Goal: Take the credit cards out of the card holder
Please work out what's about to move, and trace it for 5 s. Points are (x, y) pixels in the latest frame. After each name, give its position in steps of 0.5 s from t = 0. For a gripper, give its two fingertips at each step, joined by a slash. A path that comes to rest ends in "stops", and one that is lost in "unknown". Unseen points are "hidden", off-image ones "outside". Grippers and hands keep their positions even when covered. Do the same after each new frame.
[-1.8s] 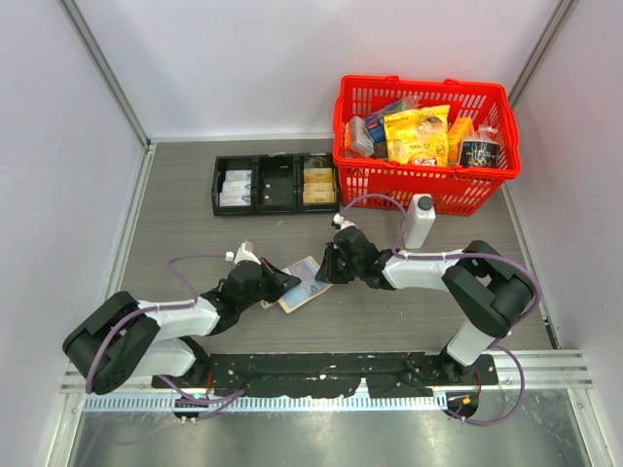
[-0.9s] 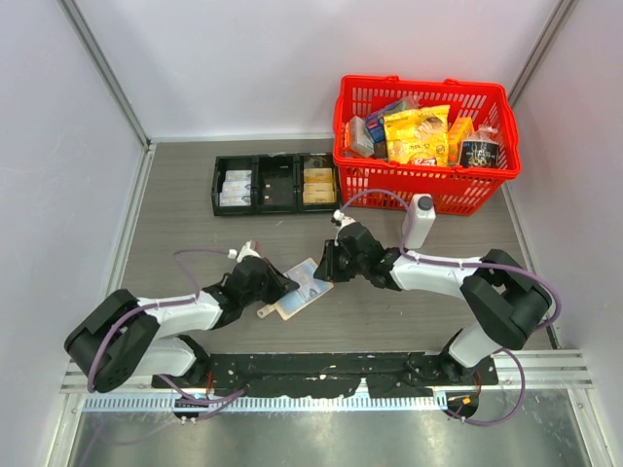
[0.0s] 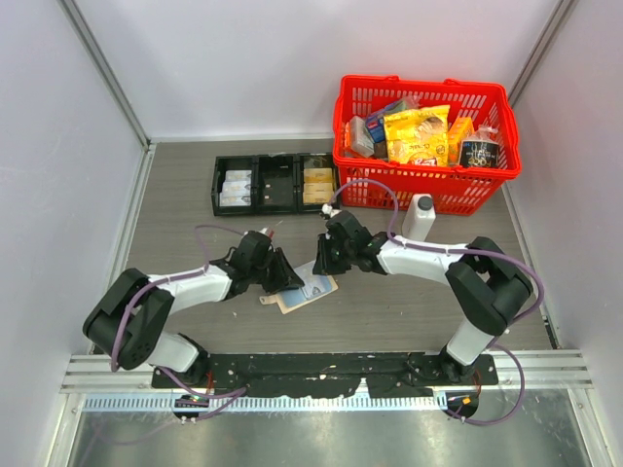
white credit card: (311, 282) (311, 282) (311, 281) (308, 282) (306, 284) (304, 286) (301, 288) (289, 287) (270, 286) (246, 231) (235, 192)
robot's left gripper: (298, 285)/(303, 283) (296, 285)/(301, 282) (299, 286)/(301, 285) (302, 288)/(303, 288) (303, 288)/(303, 288) (296, 296)/(297, 295) (293, 294)/(296, 290) (292, 290)/(292, 290) (266, 289)/(266, 289) (241, 243)/(241, 243) (229, 181)/(229, 181)
robot's right gripper: (314, 272)/(317, 272) (318, 277)/(320, 276) (318, 276)/(320, 276) (318, 276)/(319, 276) (318, 275)/(320, 275) (319, 274)/(320, 274) (319, 274)/(320, 274) (319, 274)/(320, 274) (319, 274)/(320, 274) (322, 265)/(339, 264) (339, 259)/(359, 256)

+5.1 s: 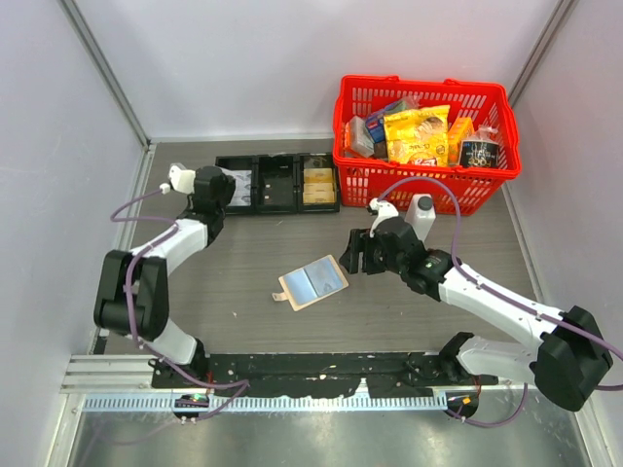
robot's left gripper: (228, 177)/(228, 177) (234, 180)/(234, 180) (236, 188)/(237, 181) (230, 185)/(233, 173) (260, 257)/(273, 247) (270, 299)/(283, 294) (280, 304)/(283, 302) (290, 304)/(291, 304) (292, 305)/(293, 305) (283, 306)/(284, 306) (272, 304)/(275, 302)
robot's right gripper: (341, 260)/(362, 257) (347, 263)/(369, 260) (349, 263)/(371, 260) (350, 264)/(372, 260) (337, 267)/(358, 263) (323, 272)/(339, 270) (320, 282)/(334, 279) (324, 283)/(330, 282) (316, 277)/(320, 276) (309, 280)/(315, 279) (309, 281)/(327, 274)

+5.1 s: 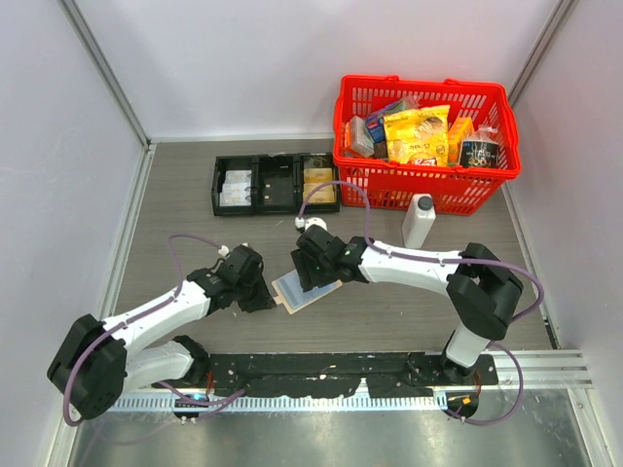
robot's left gripper: (271, 305)/(274, 303) (272, 306)/(272, 306) (273, 306)/(274, 306) (273, 307)/(274, 307) (275, 307)/(276, 307) (273, 307)/(274, 307) (263, 274)/(271, 270) (289, 274)/(297, 268) (296, 280)/(302, 275) (299, 280)/(300, 279) (306, 274)/(306, 274)
robot's right gripper: (303, 284)/(322, 276) (285, 296)/(306, 284) (292, 293)/(314, 280) (295, 284)/(316, 273) (307, 273)/(329, 264) (294, 284)/(315, 274) (316, 267)/(324, 266) (316, 267)/(318, 267) (319, 276)/(321, 276) stops

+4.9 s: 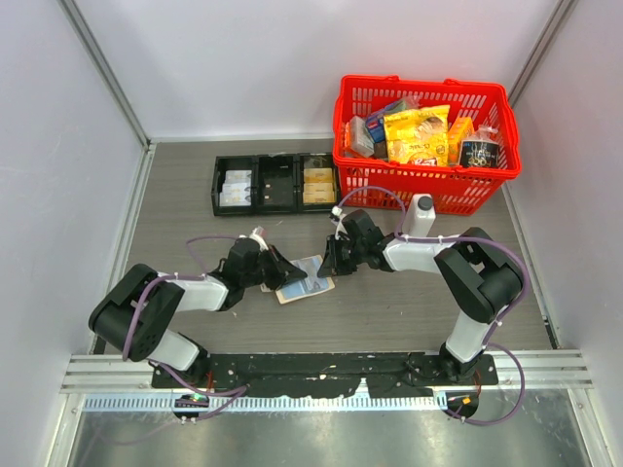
white credit card: (308, 276) (304, 279) (300, 284) (300, 284) (299, 285) (295, 284) (266, 275) (247, 242) (237, 193) (236, 187) (237, 187)
robot's left gripper: (306, 274)/(306, 274) (299, 278)/(299, 278) (293, 288)/(293, 288) (293, 288)/(293, 288) (293, 288)/(295, 286) (294, 285)/(294, 285) (267, 286)/(267, 286) (245, 243)/(245, 243) (235, 191)/(235, 191) (233, 182)/(233, 182) (236, 197)/(237, 187)
robot's right gripper: (319, 276)/(320, 276) (319, 276)/(320, 276) (320, 276)/(323, 276) (304, 277)/(308, 277) (306, 281)/(309, 281) (307, 280)/(309, 280) (310, 278)/(315, 278) (335, 243)/(358, 240) (390, 224)/(422, 224) (401, 223)/(435, 225) (403, 225)/(437, 227)

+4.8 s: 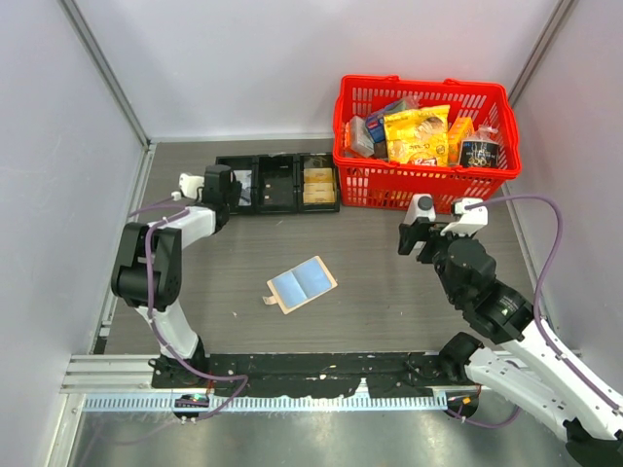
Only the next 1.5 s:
robot's left gripper: (237, 189)/(238, 184) (228, 196)/(230, 183) (210, 215)/(227, 193) (153, 240)/(186, 222)
robot's right gripper: (401, 225)/(435, 227) (412, 223)/(447, 226) (423, 221)/(460, 226) (477, 220)/(514, 237)

